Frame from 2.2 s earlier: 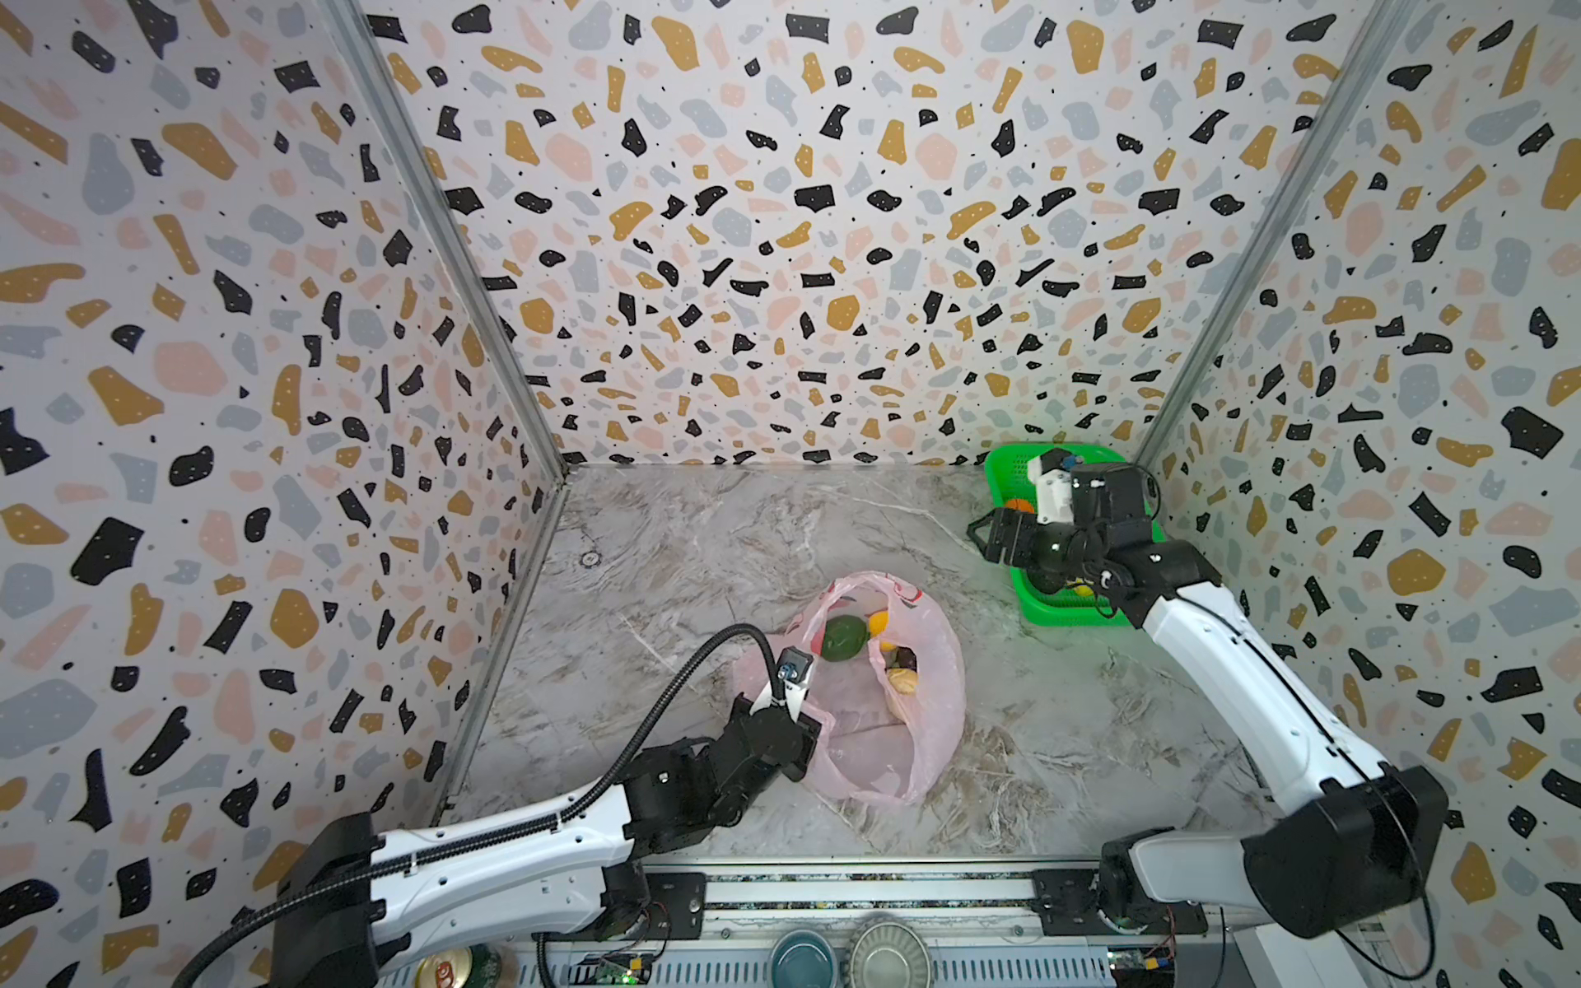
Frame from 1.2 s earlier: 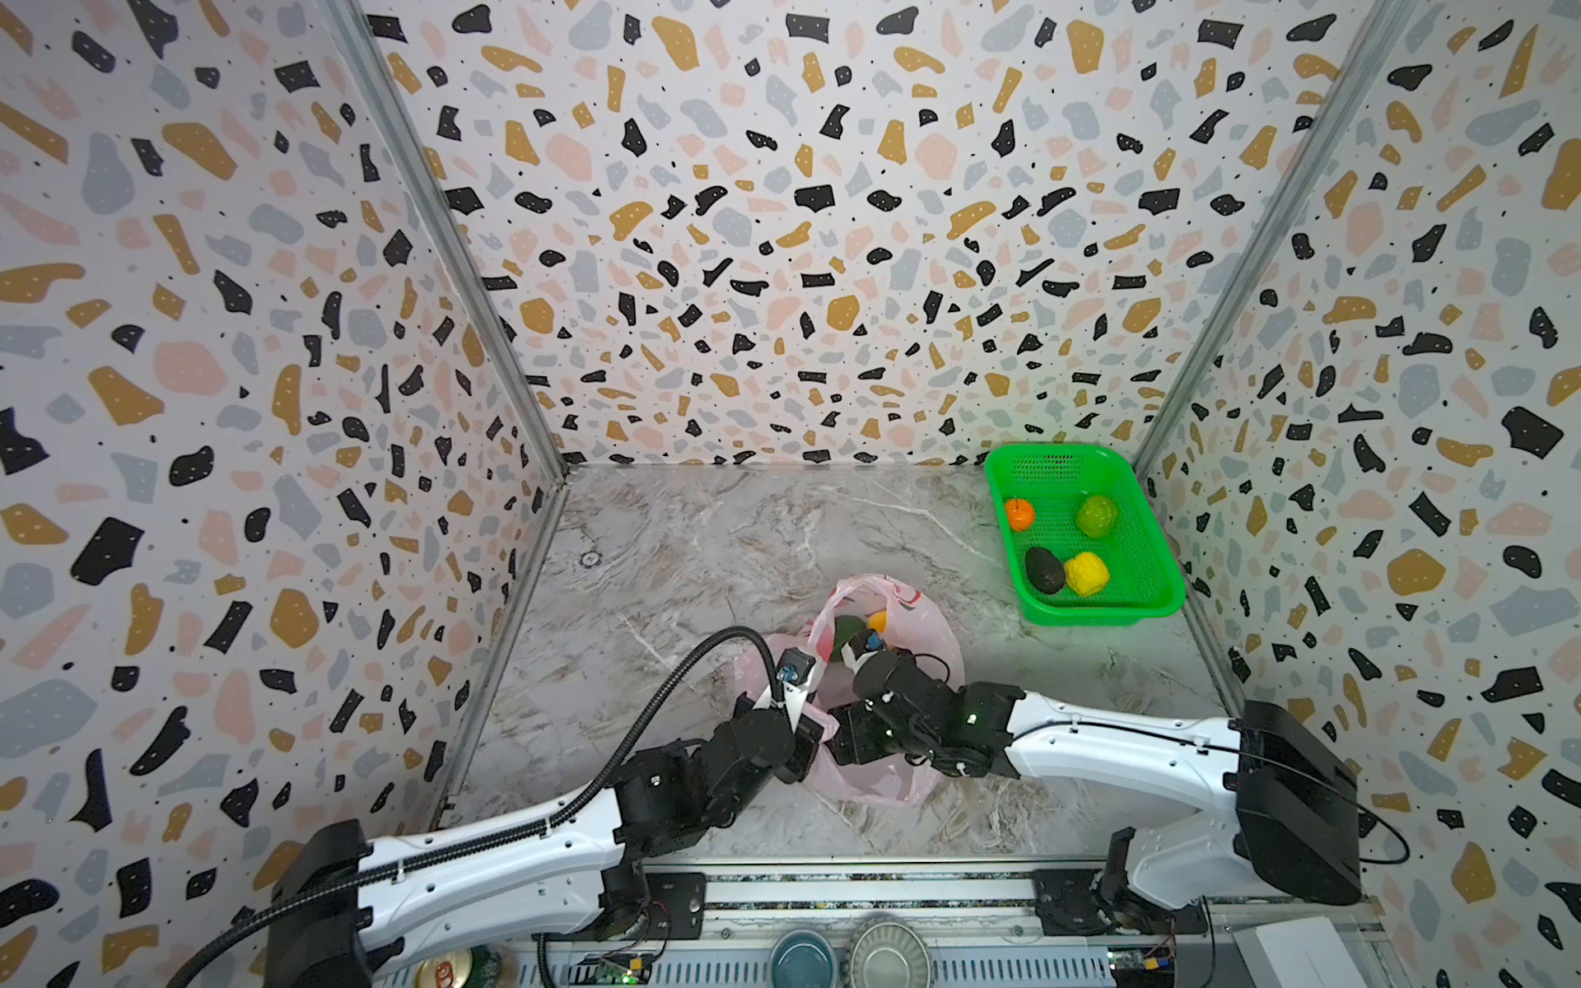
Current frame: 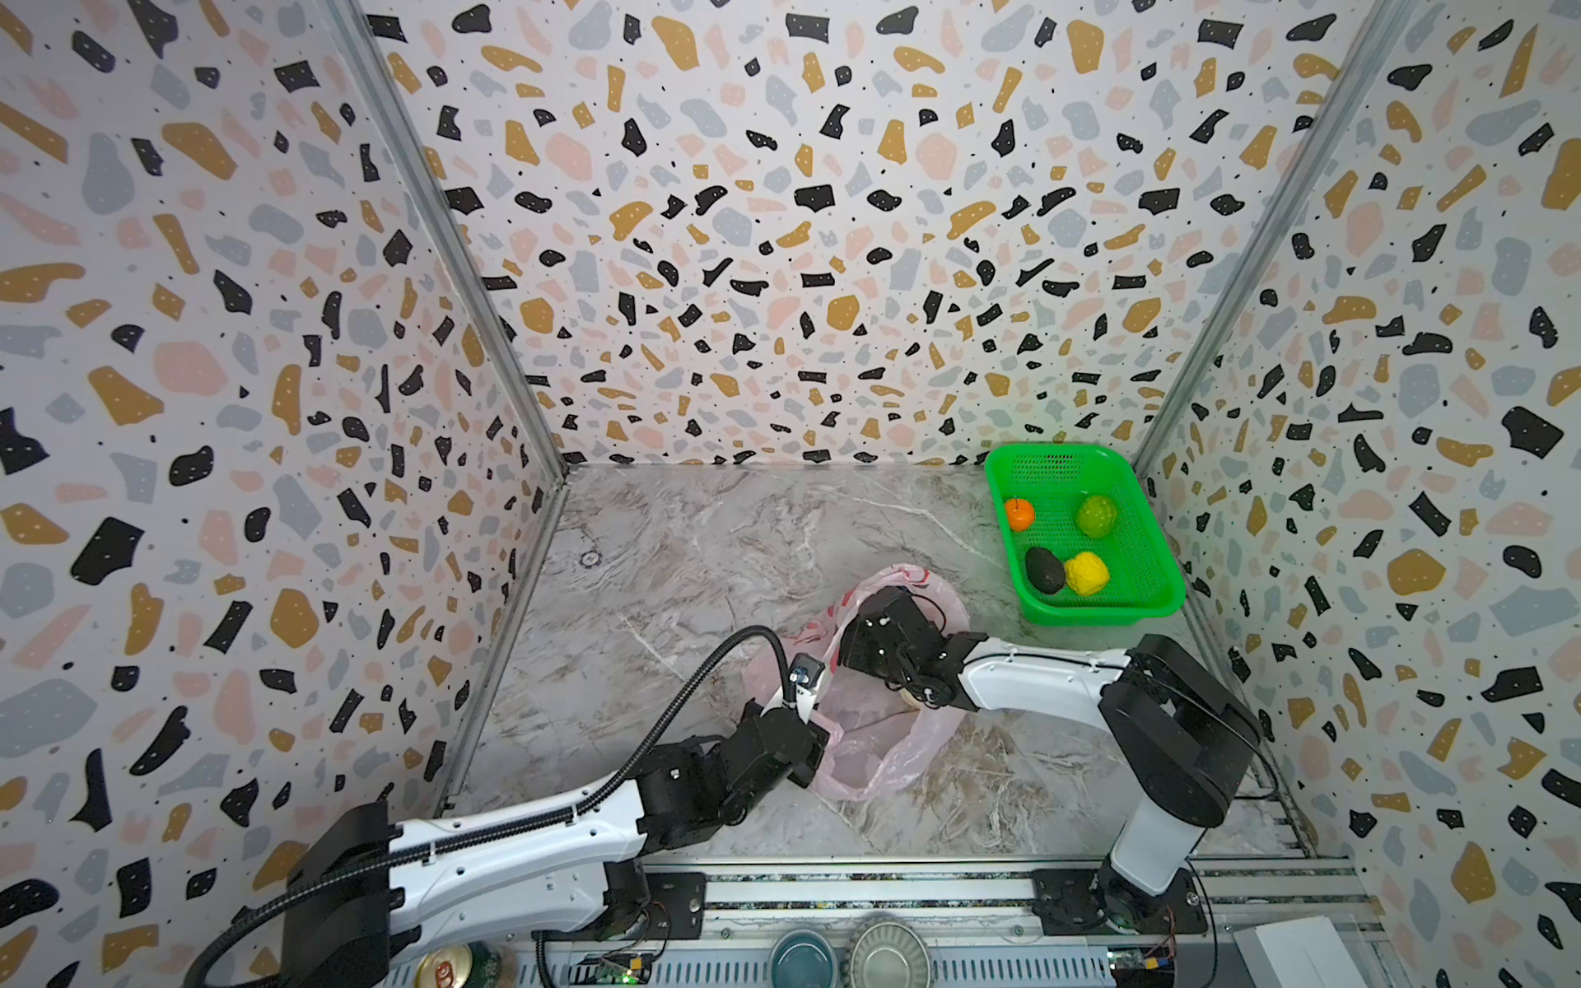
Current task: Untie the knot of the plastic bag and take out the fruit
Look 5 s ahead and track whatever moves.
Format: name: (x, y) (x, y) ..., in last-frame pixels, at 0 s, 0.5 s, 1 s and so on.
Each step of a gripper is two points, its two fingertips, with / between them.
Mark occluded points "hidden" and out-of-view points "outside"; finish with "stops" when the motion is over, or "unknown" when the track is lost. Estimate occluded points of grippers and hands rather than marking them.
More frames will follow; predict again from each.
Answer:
dark green avocado: hidden hidden hidden hidden hidden (860, 664) (924, 608) (1050, 543) (1064, 513) stops
right gripper: (855, 669)/(837, 642) (855, 662)/(840, 637) (855, 662)/(842, 637) (852, 684)/(837, 657) (849, 706)/(831, 677) (862, 706)/(842, 677) (921, 650)/(902, 620) (1040, 576)/(1028, 546) (1046, 532)/(1057, 505) stops

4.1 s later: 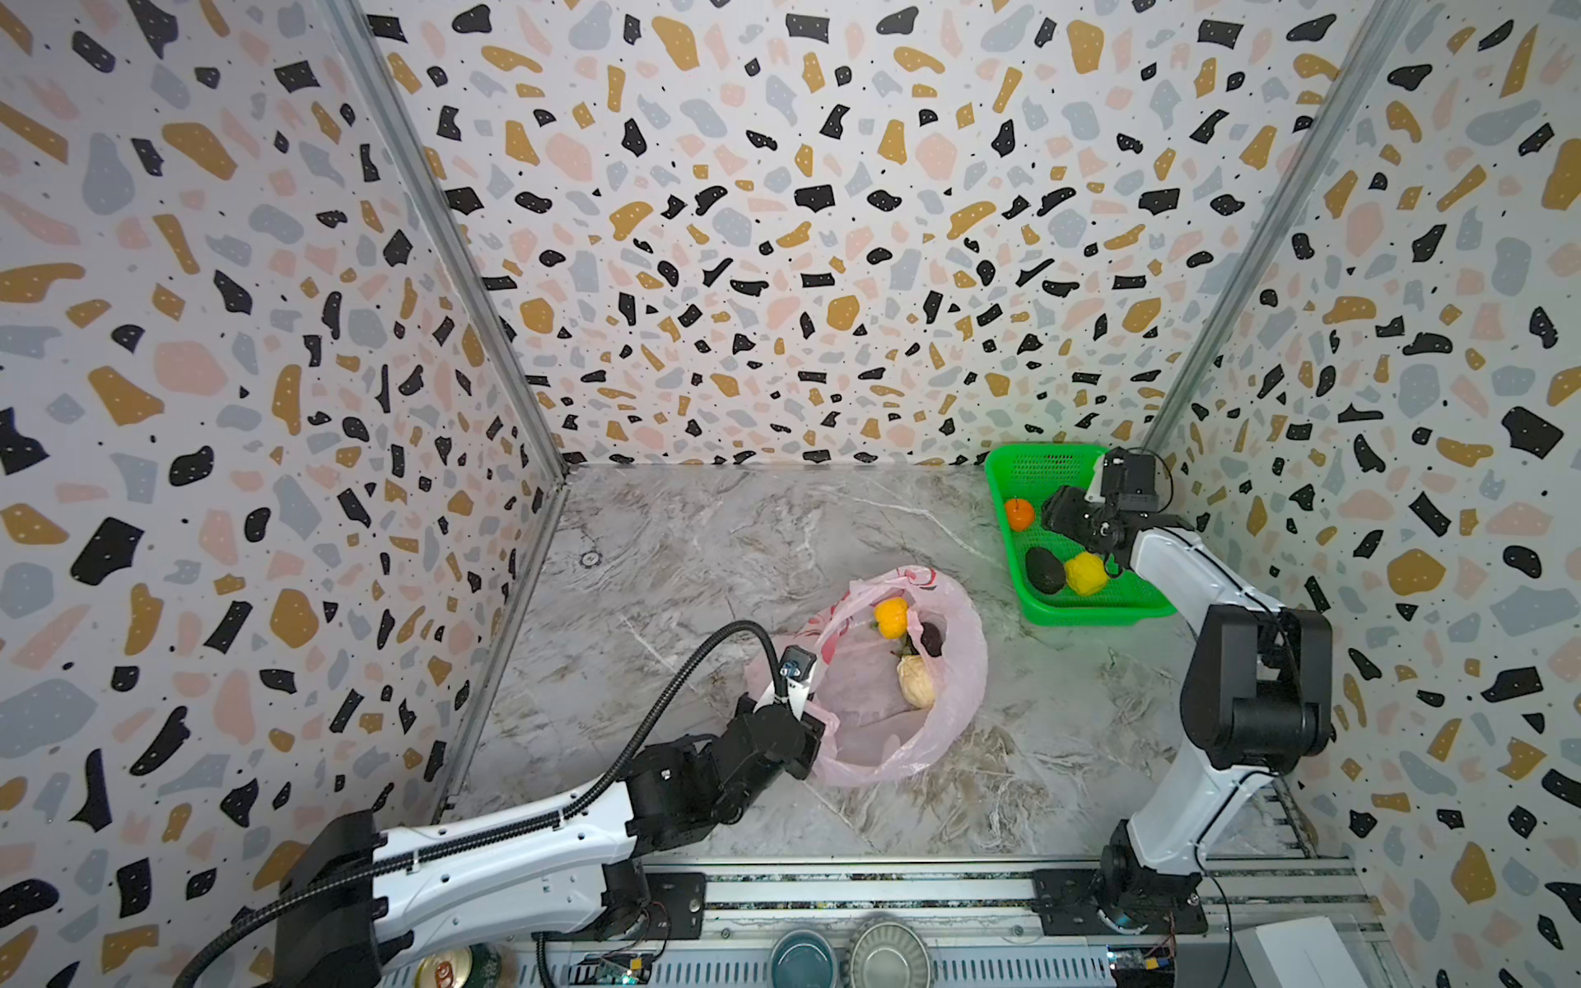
left gripper: (805, 716)/(813, 721) (805, 716)/(813, 721) (805, 716)/(813, 721) (812, 716)/(819, 721) (818, 716)/(825, 721) (818, 712)/(825, 717) (814, 709)/(821, 714) (821, 718)/(829, 723) (836, 731)/(843, 735) stops
right gripper: (1047, 524)/(1062, 496) (1042, 525)/(1058, 498) (1036, 526)/(1053, 499) (973, 609)/(970, 579) (905, 698)/(882, 664) (873, 728)/(857, 689) (863, 712)/(846, 676) (871, 710)/(851, 675) (879, 711)/(859, 678) (893, 709)/(875, 677) (897, 704)/(883, 672)

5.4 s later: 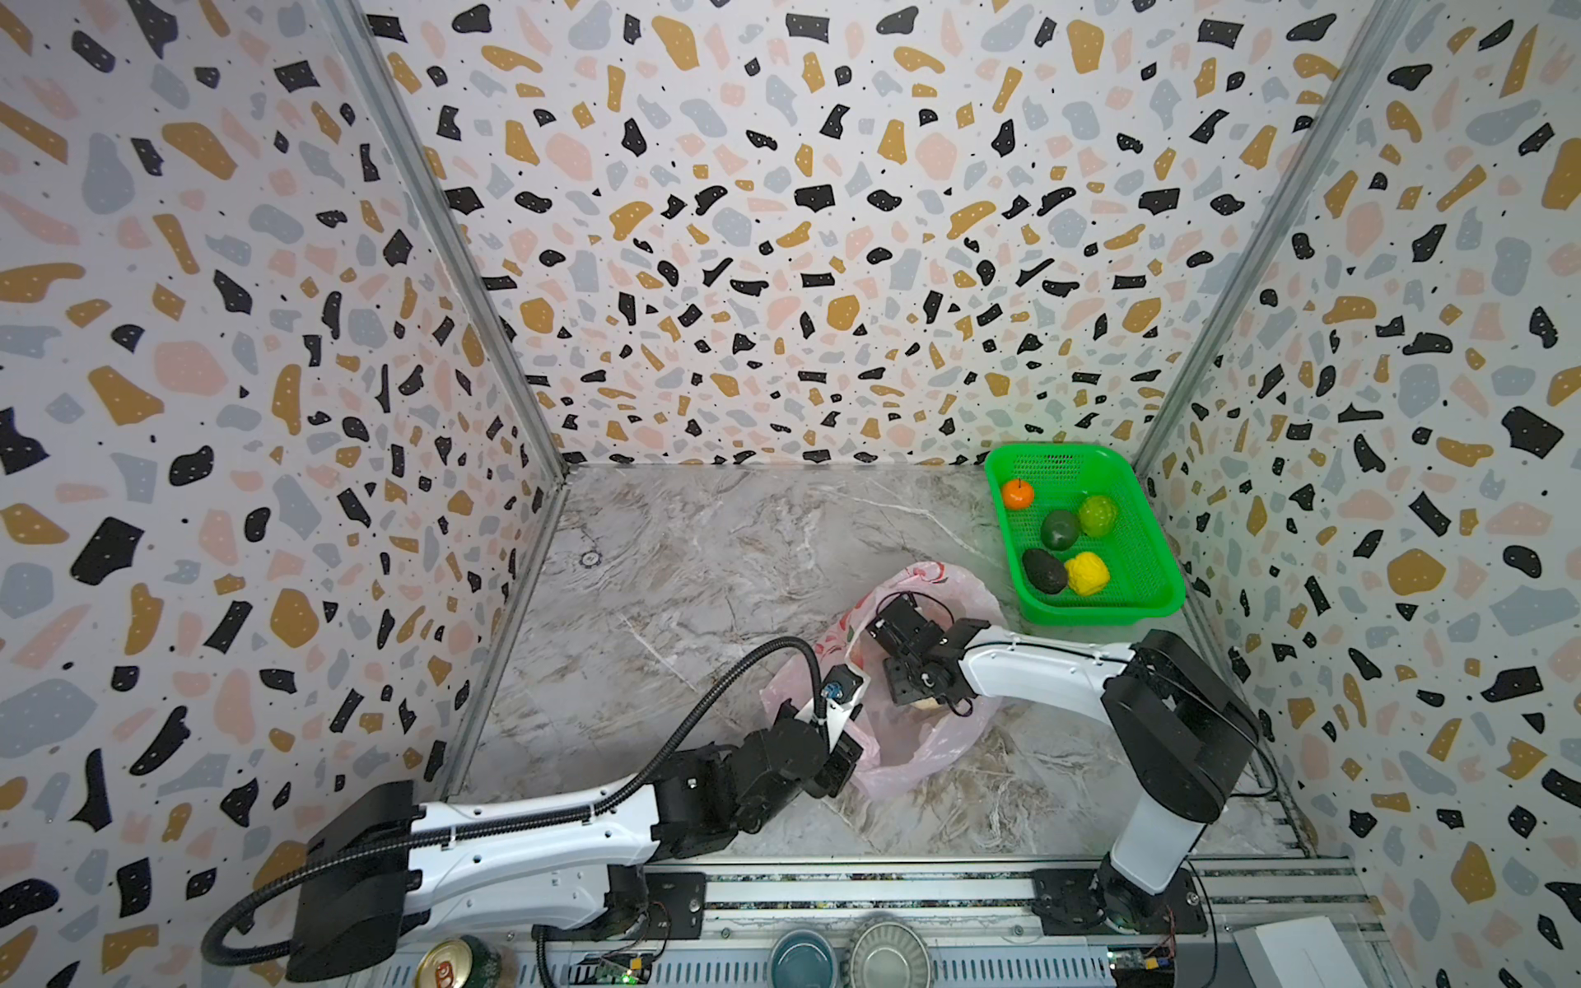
pale beige fruit: (926, 694) (907, 694) hidden (899, 652) (927, 627) (978, 581) (1029, 534) stops
right gripper: (899, 704)/(884, 674) (887, 704)/(870, 672) (877, 711)/(862, 679) (892, 693)/(876, 661) (926, 653)/(914, 623) (975, 594)/(975, 569) (1024, 535)/(1036, 515) (1024, 520)/(1040, 495) (1006, 551)/(1004, 522) (959, 629)/(941, 598) (901, 714)/(882, 682)

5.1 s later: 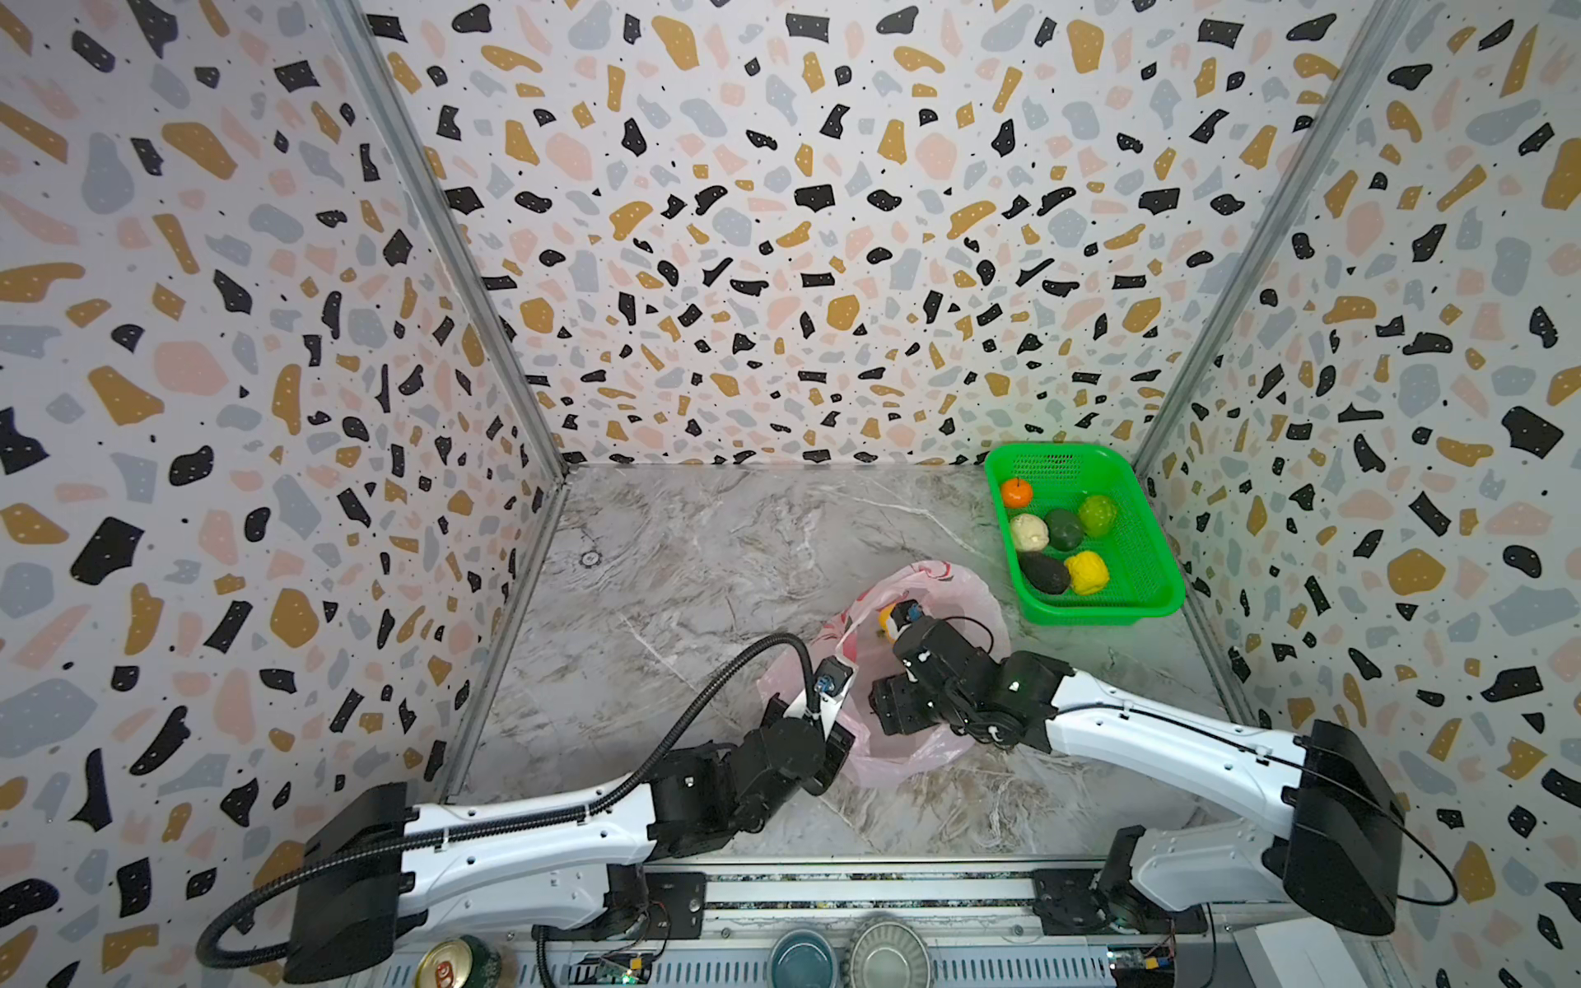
yellow-orange fruit: (897, 620) hidden hidden hidden hidden hidden hidden hidden (898, 627) (996, 566) hidden
right gripper: (889, 731)/(870, 699) (872, 705)/(857, 676) (887, 657)/(872, 632) (886, 655)/(871, 629) (889, 653)/(874, 628) (883, 670)/(869, 645) (872, 701)/(856, 675) (876, 697)/(858, 670) (899, 669)/(879, 639) (988, 608)/(971, 578) (1080, 576)/(1072, 548)

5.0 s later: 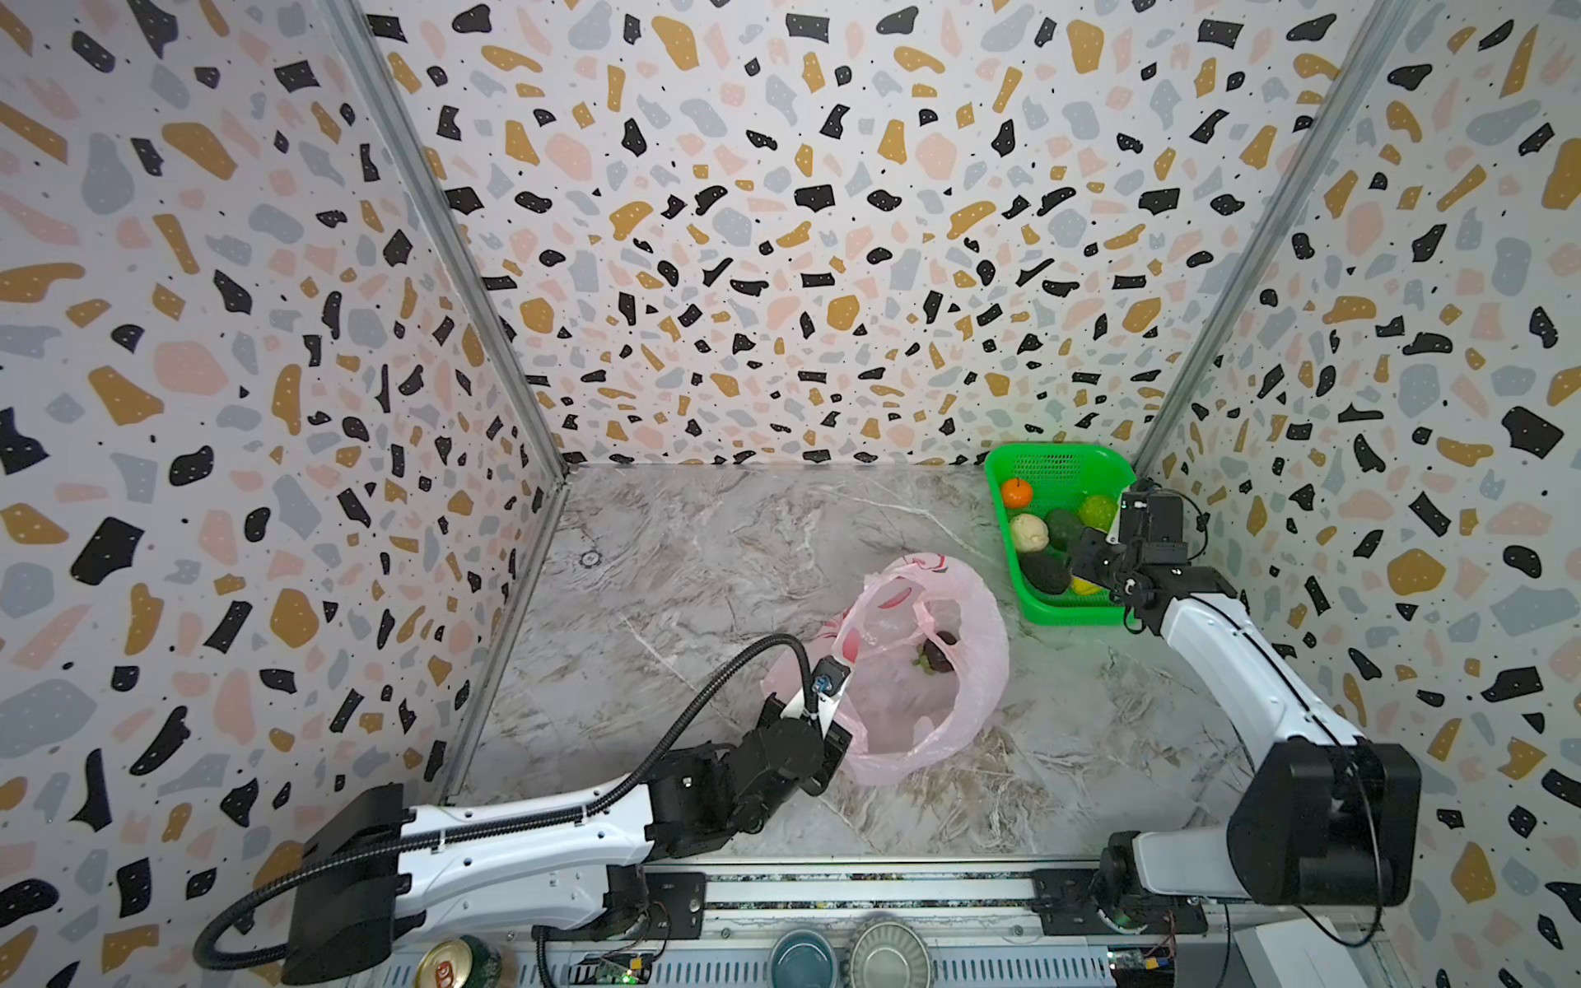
left gripper: (833, 726)/(840, 731) (833, 726)/(840, 731) (833, 726)/(840, 731) (833, 726)/(840, 731) (835, 727)/(842, 732) (840, 732)/(848, 737) (847, 739)/(854, 744) (854, 748)/(862, 753) (860, 754)/(867, 759) stops
right gripper: (1080, 576)/(1072, 548) (1095, 572)/(1099, 545) (1097, 567)/(1109, 537) (1089, 558)/(1104, 526) (1018, 588)/(1014, 556) (938, 663)/(918, 630) (904, 708)/(889, 672) (894, 706)/(880, 671) (906, 691)/(891, 661) (914, 671)/(900, 645) (916, 660)/(904, 636)

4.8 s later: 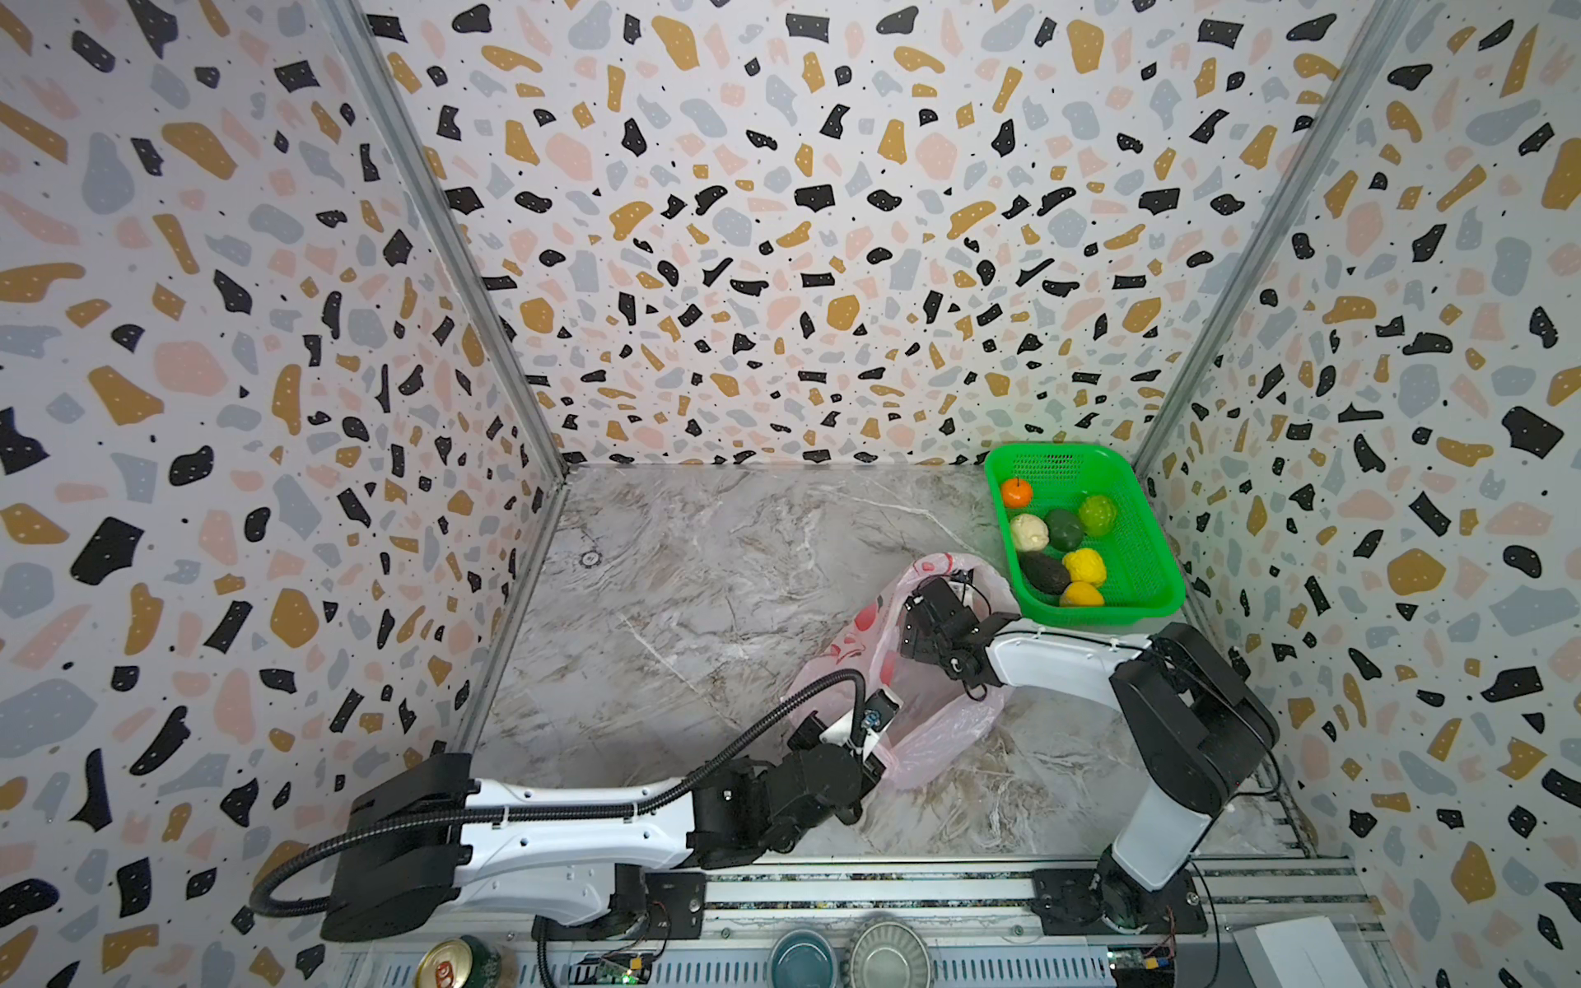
dark purple mangosteen: hidden hidden hidden hidden (907, 662) (916, 642) (1002, 566) hidden hidden hidden (1124, 595)
left gripper: (865, 756)/(872, 761) (865, 758)/(872, 763) (863, 756)/(870, 761) (859, 754)/(866, 759) (854, 752)/(861, 756) (852, 751)/(860, 756) (850, 749)/(857, 754) (846, 745)/(854, 750) (845, 743)/(852, 748) (835, 721)/(843, 726) (825, 698)/(833, 703)
right gripper: (914, 659)/(902, 635) (918, 661)/(908, 639) (906, 667)/(896, 645) (894, 680)/(883, 654) (903, 686)/(887, 659) (916, 666)/(896, 639) (999, 586)/(982, 559) (1069, 560)/(1067, 535) (1101, 562)/(1108, 535) stops

